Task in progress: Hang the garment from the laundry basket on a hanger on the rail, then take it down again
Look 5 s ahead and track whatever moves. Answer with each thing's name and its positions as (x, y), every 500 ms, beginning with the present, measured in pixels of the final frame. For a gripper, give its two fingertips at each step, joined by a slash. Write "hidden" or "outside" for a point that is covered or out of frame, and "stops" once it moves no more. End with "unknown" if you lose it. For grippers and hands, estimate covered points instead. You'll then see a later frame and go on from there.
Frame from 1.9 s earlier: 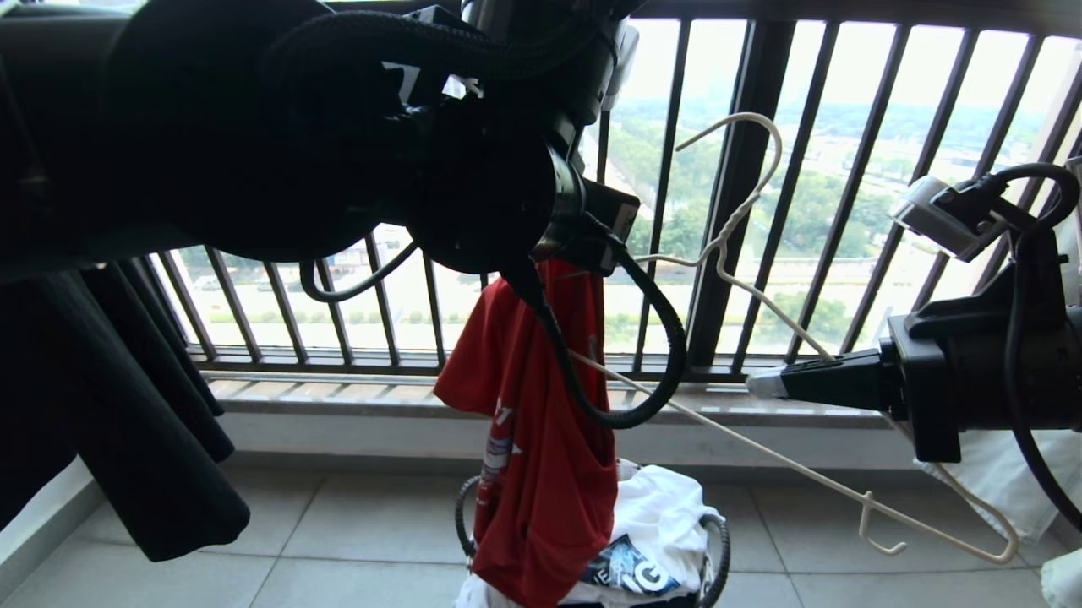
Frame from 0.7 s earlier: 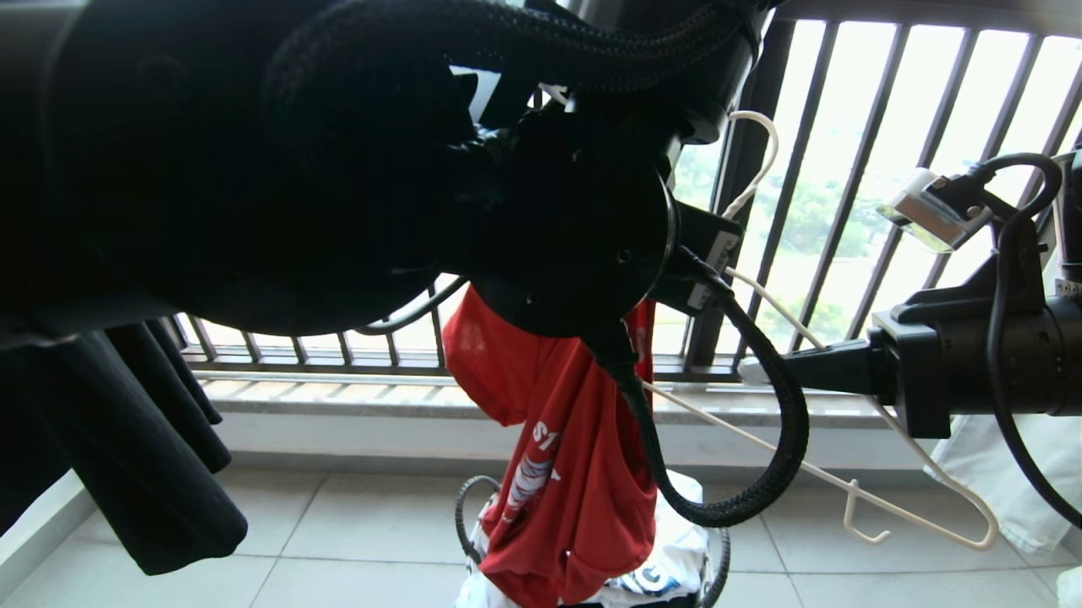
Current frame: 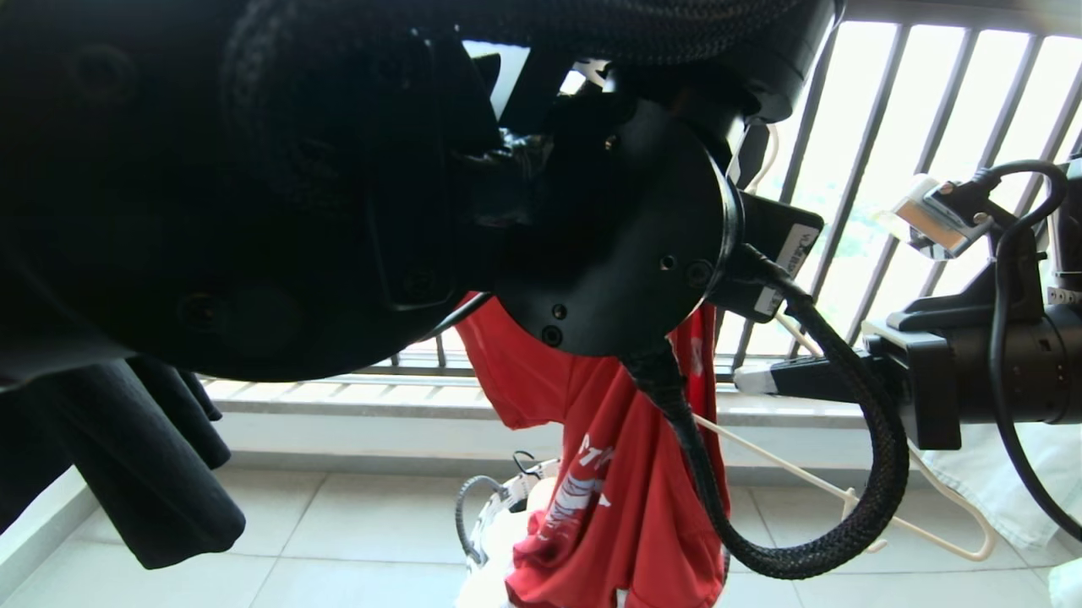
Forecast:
red T-shirt: (609, 431) (612, 431) (617, 431) (621, 434) (619, 427) (617, 420) (617, 417) (613, 411) (592, 399) (571, 386) (557, 381)
white wire hanger: (741, 351) (741, 349) (743, 346) (744, 342) (744, 341) (744, 338) (744, 333) (738, 326) (710, 307) (681, 288) (663, 282)
robot's left gripper: (720, 223)/(727, 225) (754, 229)/(762, 232) (763, 220)/(770, 222) (719, 206)/(814, 237) (641, 202)/(783, 252) (535, 163)/(542, 166) (461, 132)/(466, 134) (450, 128)/(454, 131) (470, 166)/(473, 169) (468, 187)/(470, 190) (449, 186)/(451, 189)
robot's right gripper: (741, 384)/(742, 383) (743, 382)/(743, 380) (746, 379)/(747, 378) (750, 376)/(750, 375) (754, 372)/(754, 370) (756, 371)/(756, 369) (761, 367)/(761, 366) (765, 364)/(764, 362) (766, 364)/(766, 362) (749, 319)/(747, 318) (708, 334)/(706, 331)

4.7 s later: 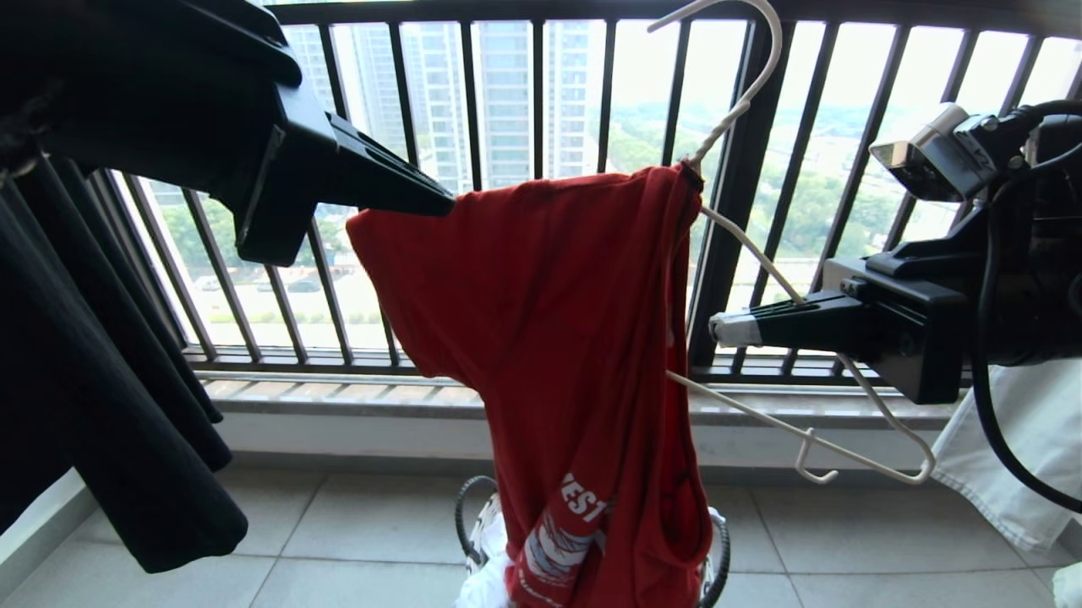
red T-shirt: (561, 380) (554, 382) (547, 384) (540, 385) (537, 387) (534, 388) (531, 391) (528, 397) (523, 407) (518, 417) (516, 431)
white wire hanger: (668, 279) (659, 285) (650, 291) (642, 297) (639, 303) (635, 309) (632, 315) (629, 321) (624, 327) (619, 335) (622, 338)
robot's left gripper: (453, 190)/(456, 194) (455, 183)/(457, 187) (470, 187)/(473, 190) (458, 158)/(499, 214) (503, 162)/(573, 240) (551, 197)/(635, 296) (556, 229)/(638, 336) (549, 263)/(626, 378) (549, 273)/(625, 390) (566, 295)/(606, 363) (587, 329)/(599, 350)
robot's right gripper: (722, 328)/(721, 326) (706, 341)/(704, 338) (711, 352)/(709, 349) (712, 351)/(709, 348) (724, 357)/(720, 354) (733, 369)/(729, 366) (730, 382)/(725, 378) (731, 382)/(727, 378) (735, 377)/(731, 373) (737, 375)/(732, 370) (742, 369)/(738, 365)

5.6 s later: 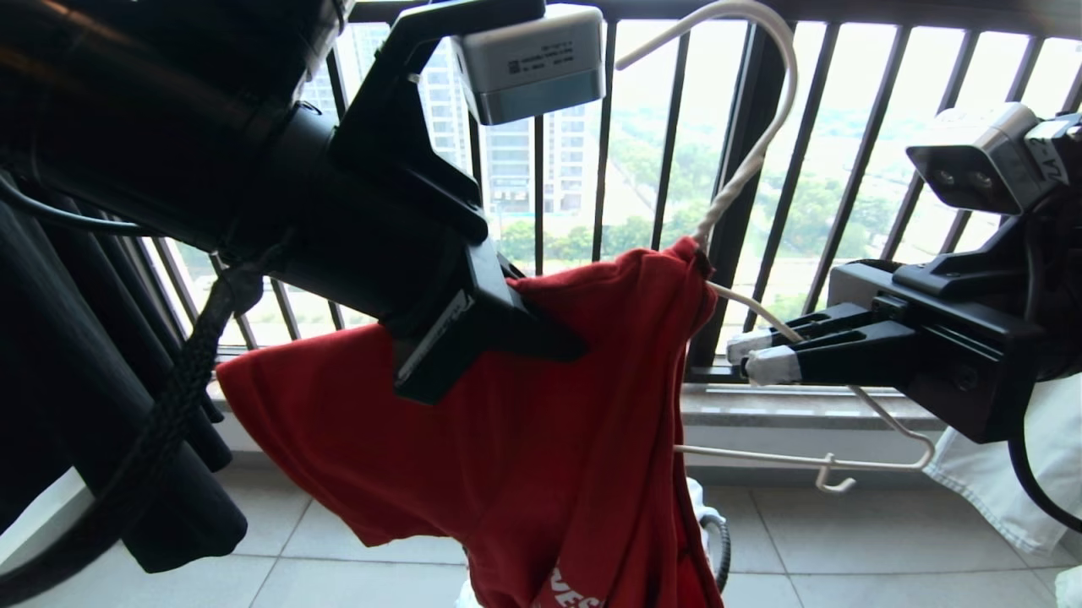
red T-shirt: (516, 439) (490, 450) (473, 436) (458, 402) (473, 355) (473, 370) (462, 389) (457, 389) (453, 385) stops
white wire hanger: (626, 334) (576, 362) (541, 329) (508, 279) (516, 211) (505, 219) (492, 237) (487, 237) (483, 233) stops
robot's left gripper: (588, 330)/(598, 349) (588, 332)/(594, 342) (556, 298)/(562, 308) (529, 245)/(535, 253) (529, 172)/(537, 175) (505, 190)/(512, 191) (489, 217)/(496, 219) (485, 213)/(491, 215) (483, 210)/(490, 212) stops
robot's right gripper: (747, 362)/(737, 353) (776, 387)/(720, 334) (818, 309)/(758, 273) (879, 229)/(848, 245) (887, 311)/(886, 312) (781, 371)/(781, 372) (705, 424)/(718, 438) (658, 436)/(689, 456) (630, 440)/(671, 455) (604, 446)/(649, 459) (601, 440)/(633, 447)

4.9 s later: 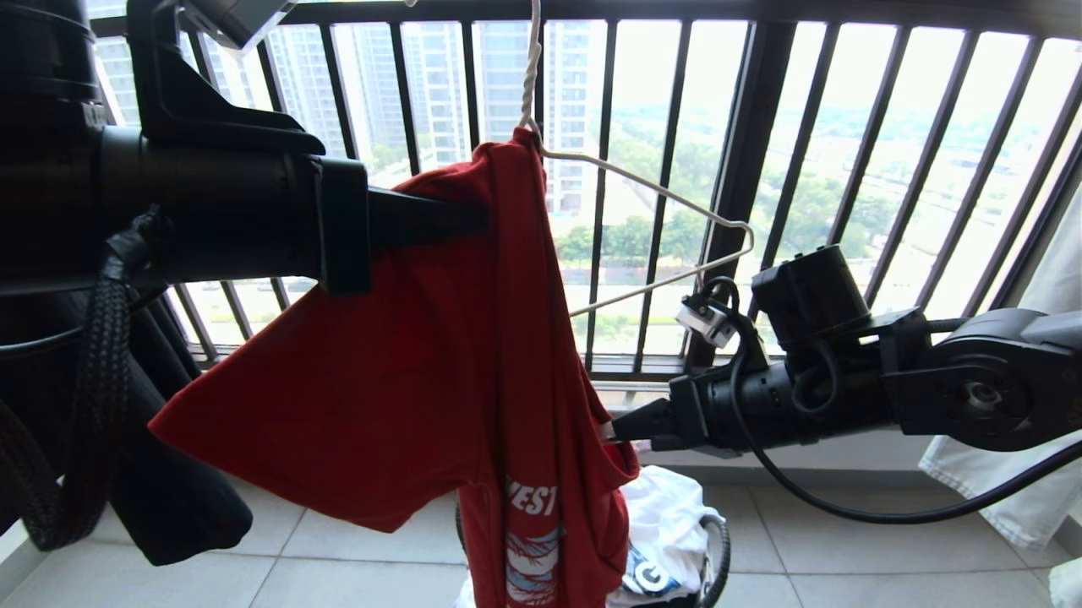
red T-shirt: (450, 383) (445, 381) (456, 391) (474, 401) (493, 407) (512, 413) (533, 422) (560, 428) (591, 432) (608, 435) (614, 429)
white wire hanger: (480, 231) (471, 229) (475, 239) (487, 252) (498, 264) (508, 276) (525, 290) (548, 303) (573, 319) (596, 334) (619, 328)
robot's left gripper: (479, 207)/(486, 208) (473, 204)/(479, 206) (480, 214)/(487, 217) (487, 222)/(494, 224) (498, 235)/(504, 238) (509, 250)/(516, 254) (519, 266)/(526, 270) (538, 296)/(545, 301) (559, 295)/(566, 299) (584, 319)/(591, 323) (609, 316)/(617, 321)
robot's right gripper: (599, 439)/(635, 447) (634, 428)/(635, 428) (680, 381)/(681, 382) (717, 332)/(718, 333) (741, 327)/(743, 328) (766, 305)/(767, 306) (784, 298)/(785, 299) (791, 277)/(792, 278) (809, 253)/(810, 254) (786, 230)/(787, 231) (743, 216)/(744, 217)

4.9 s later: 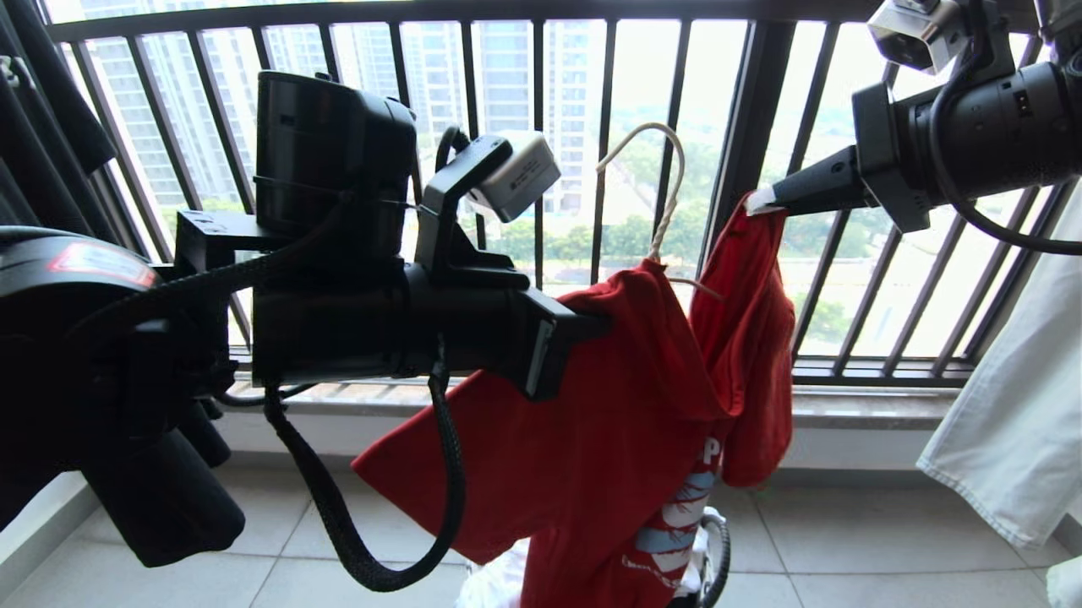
red T-shirt: (605, 432) (639, 421) (672, 410) (685, 393) (692, 382) (695, 377) (694, 357) (692, 344) (690, 339) (679, 325) (669, 328)
white wire hanger: (612, 334) (640, 312) (667, 290) (685, 274) (696, 261) (701, 249) (703, 221) (702, 203) (699, 199) (681, 175) (669, 176)
robot's left gripper: (607, 314)/(614, 318) (629, 288)/(638, 291) (651, 264)/(661, 266) (682, 254)/(692, 256) (690, 243)/(701, 244) (694, 233)/(705, 235) (694, 228)/(705, 228) (698, 197)/(709, 197) (697, 195)/(708, 195) (671, 170)/(682, 169) (662, 163)/(673, 161)
robot's right gripper: (751, 212)/(752, 212) (736, 235)/(737, 235) (742, 230)/(743, 230) (718, 209)/(719, 209) (708, 209)/(709, 210) (702, 210)/(703, 210) (692, 207)/(716, 212) (689, 197)/(737, 207) (724, 191)/(783, 202) (809, 223)/(847, 224) (920, 175)/(921, 174)

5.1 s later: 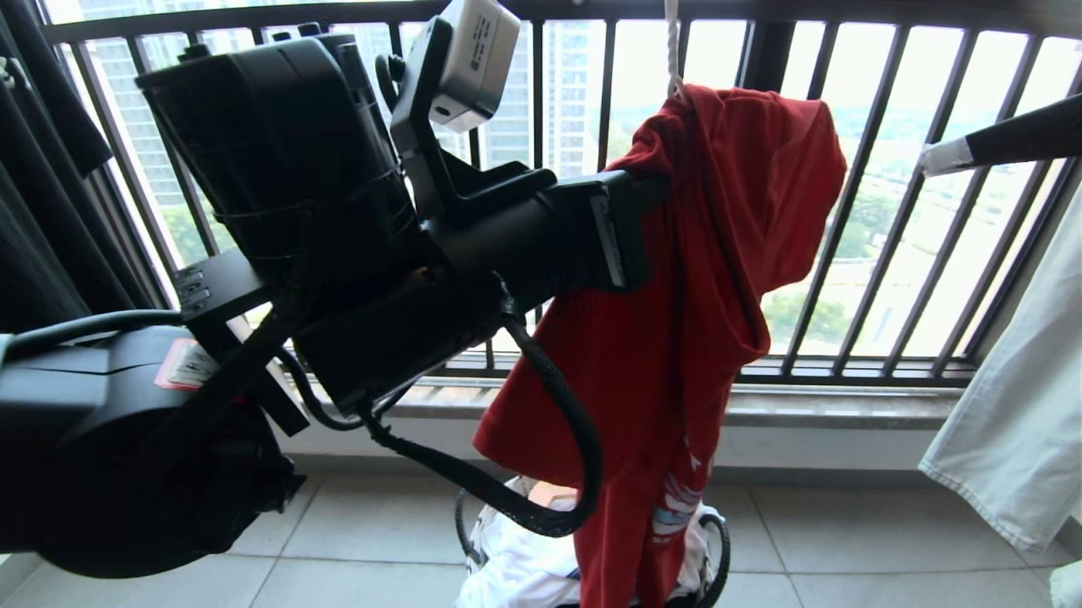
red T-shirt: (668, 329) (647, 377) (636, 427) (625, 478) (615, 515) (608, 514) (590, 504) (593, 502) (647, 514) (702, 526) (719, 527)
white wire hanger: (668, 177) (641, 230) (631, 289) (623, 348) (613, 388) (600, 373) (586, 350) (584, 344) (611, 364) (638, 383) (651, 380)
robot's left gripper: (659, 172)/(670, 170) (629, 224)/(638, 223) (604, 321)/(611, 322) (602, 380)/(607, 384) (564, 395)/(566, 401) (537, 392)/(539, 399) (518, 374)/(519, 381) (500, 346)/(500, 352) (484, 299)/(483, 303) (477, 291)/(466, 319) (385, 203)/(308, 219)
robot's right gripper: (921, 169)/(922, 169) (912, 185)/(923, 172) (875, 245)/(906, 189) (889, 390)/(858, 270) (848, 443)/(790, 299) (728, 432)/(698, 305) (704, 457)/(675, 331) (678, 425)/(669, 389) (686, 430)/(678, 401) (692, 422)/(685, 401) (718, 398)/(714, 387)

